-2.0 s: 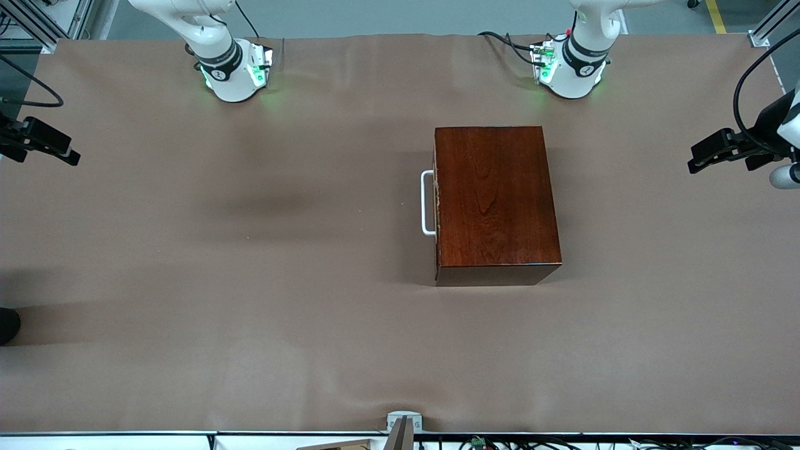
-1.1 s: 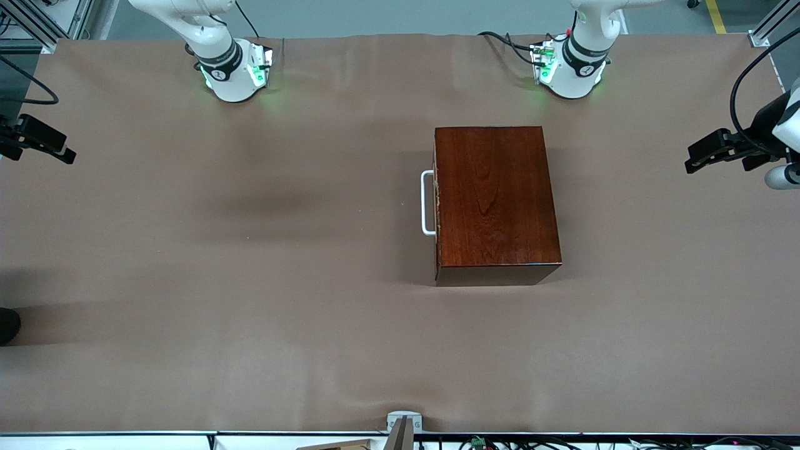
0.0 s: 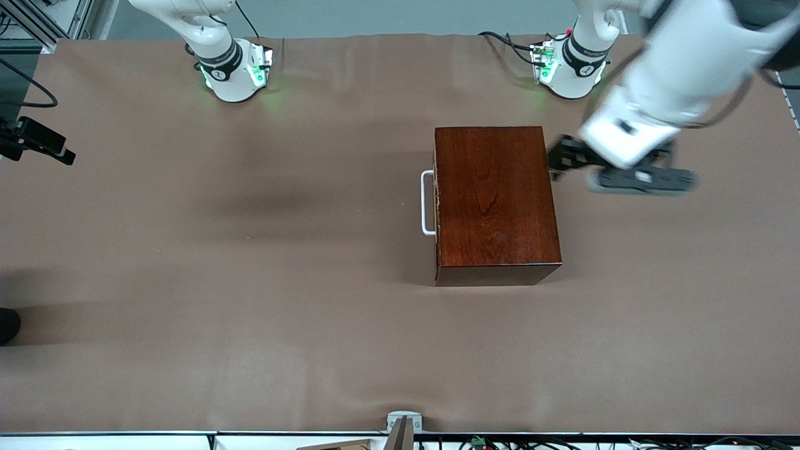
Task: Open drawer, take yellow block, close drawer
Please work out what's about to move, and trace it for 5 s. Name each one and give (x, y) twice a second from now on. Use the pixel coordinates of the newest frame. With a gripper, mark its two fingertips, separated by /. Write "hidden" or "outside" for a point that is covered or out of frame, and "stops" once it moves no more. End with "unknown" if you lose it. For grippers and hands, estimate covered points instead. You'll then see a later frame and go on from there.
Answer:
robot's left gripper: (554, 177)/(606, 179) (417, 154)/(464, 159) (368, 169)/(409, 175) (379, 196)/(415, 201) (386, 198)/(421, 203) (388, 200)/(423, 204) (389, 200)/(424, 203) (389, 201)/(423, 203) (391, 203)/(425, 205) (391, 205)/(425, 206) (378, 207)/(412, 206)
robot's right gripper: (22, 156)/(71, 160) (27, 159)/(75, 163) (29, 160)/(77, 164) (31, 162)/(79, 166) (35, 164)/(83, 167) stops

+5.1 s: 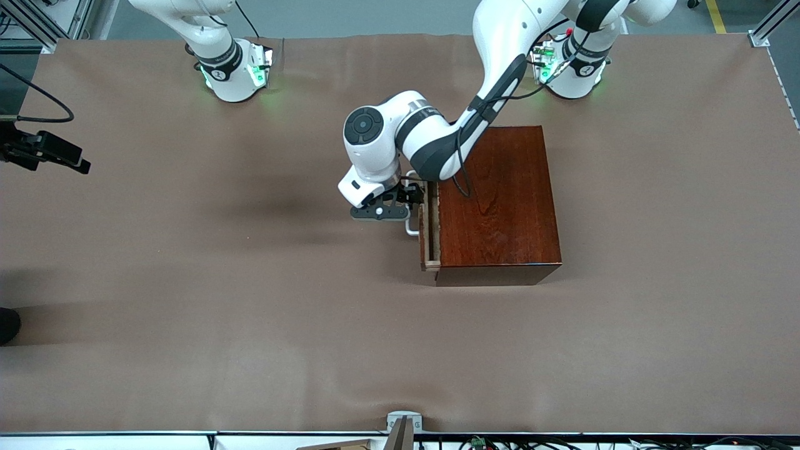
wooden drawer with white handle: (472, 205) (465, 205) (459, 205) (452, 205) (446, 205) (446, 205) (446, 205) (447, 205) (447, 205) (442, 205) (431, 205)
yellow block: hidden hidden (442, 209) (436, 209) (430, 209) (430, 209) (430, 209) (430, 209) (431, 209) (426, 209) (415, 209)
robot's left gripper: (374, 206)/(408, 206) (365, 206)/(400, 207) (361, 205)/(395, 206) (356, 202)/(391, 203) (346, 200)/(382, 202) (349, 204)/(384, 206) (348, 204)/(383, 206) (356, 206)/(391, 206) (355, 205)/(390, 205) (346, 201)/(381, 203) (333, 198)/(368, 202)
robot's right gripper: (39, 166)/(87, 169) (39, 166)/(87, 170) (40, 168)/(87, 172) (43, 173)/(90, 176) (62, 184)/(108, 185) (103, 192)/(148, 196) (153, 188)/(193, 202) (185, 184)/(216, 210) (215, 180)/(241, 211) (234, 177)/(253, 214) (256, 182)/(266, 222)

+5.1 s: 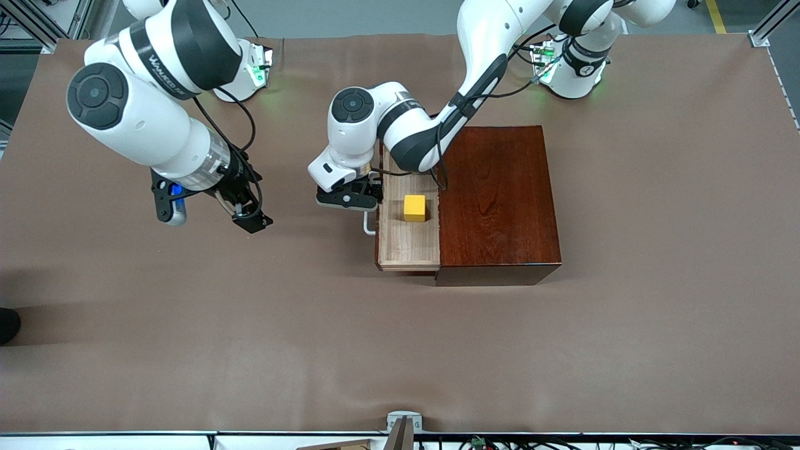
yellow block: (414, 209) (410, 209) (410, 209) (410, 209) (410, 209) (410, 209) (410, 209) (410, 209) (410, 209) (410, 210) (374, 203)
robot's left gripper: (332, 198)/(367, 202) (326, 196)/(362, 199) (354, 170)/(397, 172) (505, 160)/(556, 164) (638, 149)/(691, 152) (661, 159)/(715, 160) (674, 170)/(727, 170) (676, 171)/(730, 170) (673, 172)/(727, 171) (669, 173)/(723, 172) (656, 171)/(710, 173)
robot's right gripper: (258, 181)/(268, 222) (265, 183)/(272, 225) (243, 193)/(247, 236) (307, 189)/(311, 230) (365, 201)/(365, 240) (399, 197)/(396, 235) (407, 189)/(405, 224) (405, 195)/(403, 229) (403, 202)/(407, 221) (402, 204)/(406, 223) (364, 195)/(375, 215)

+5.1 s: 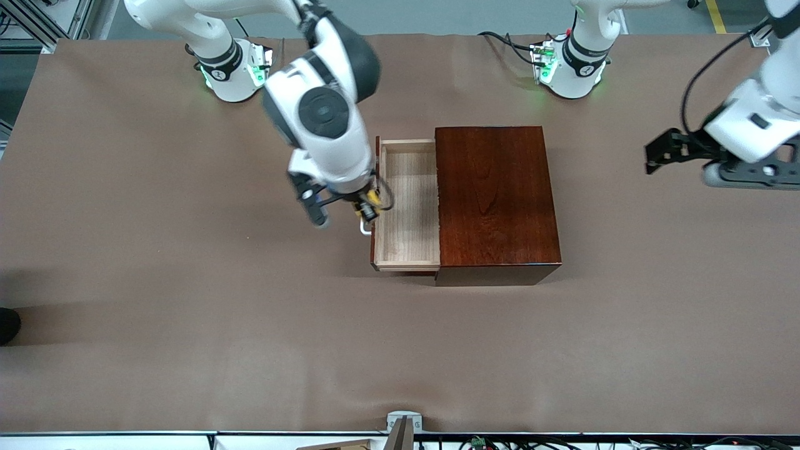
wooden drawer with white handle: (426, 205) (426, 205) (426, 205) (426, 205) (426, 205) (427, 205) (434, 205) (446, 205) (470, 205) (488, 205) (488, 205)
yellow block: (369, 202) (280, 224) (219, 238) (187, 249) (171, 259) (178, 265) stops
robot's left gripper: (648, 170)/(702, 172) (557, 144)/(607, 158) (445, 118)/(482, 147) (365, 148)/(380, 186) (350, 190)/(356, 223) (355, 190)/(360, 223) (364, 189)/(369, 222) (381, 189)/(384, 222) (413, 186)/(418, 219) (426, 186)/(432, 220) (376, 187)/(400, 214)
robot's right gripper: (354, 196)/(366, 216) (257, 222)/(274, 237) (204, 237)/(223, 247) (165, 247)/(184, 254) (154, 260)/(173, 265) (163, 268)/(182, 271) (155, 264)/(187, 268) (109, 241)/(148, 244) (72, 198)/(116, 200) (68, 192)/(113, 194) (51, 188)/(98, 190)

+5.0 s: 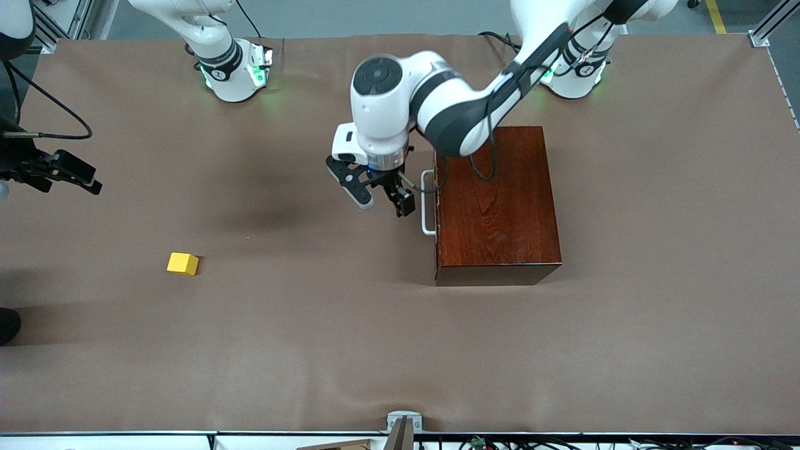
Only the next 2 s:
robot's left gripper: (376, 187)/(400, 214) (463, 175)/(507, 195) (587, 182)/(645, 189) (638, 171)/(695, 170) (667, 170)/(721, 167)
robot's right gripper: (51, 188)/(98, 190) (45, 186)/(92, 189) (45, 182)/(92, 184) (42, 175)/(89, 178) (30, 165)/(76, 169)

